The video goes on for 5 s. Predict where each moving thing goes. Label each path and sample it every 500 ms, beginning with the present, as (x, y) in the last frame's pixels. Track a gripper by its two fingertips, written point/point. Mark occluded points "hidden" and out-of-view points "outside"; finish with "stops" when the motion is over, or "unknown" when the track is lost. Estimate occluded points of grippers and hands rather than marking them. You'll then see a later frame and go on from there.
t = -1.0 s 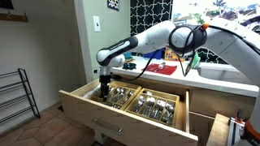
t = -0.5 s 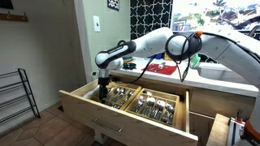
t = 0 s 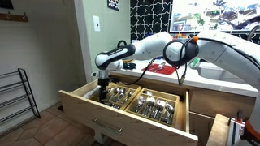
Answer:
silver fork: (102, 103) (102, 103) (100, 101) (97, 91) (100, 78) (111, 69) (127, 65) (144, 65) (156, 65) (159, 65) (162, 64)
gripper: (101, 103)/(103, 104) (101, 104)/(102, 105) (100, 103)/(100, 104) (99, 93)/(100, 94) (102, 81)/(102, 81) (113, 71)/(112, 71) (129, 67)/(128, 67) (145, 65)/(143, 65) (159, 64)/(157, 64) (159, 64)/(157, 64) (163, 63)/(161, 63)

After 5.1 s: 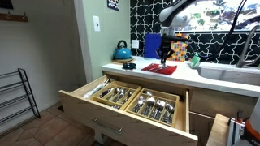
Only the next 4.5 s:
silver fork: (163, 64) (167, 65) (168, 67) (168, 69) stops
gripper: (164, 63)/(162, 63) (168, 64)/(166, 64) (170, 67)/(168, 67) (170, 69)/(168, 69) (170, 71)/(168, 71) (169, 71)/(167, 71) (171, 70)/(165, 70) (172, 63)/(163, 63) (176, 54)/(166, 54) (180, 49)/(170, 50)

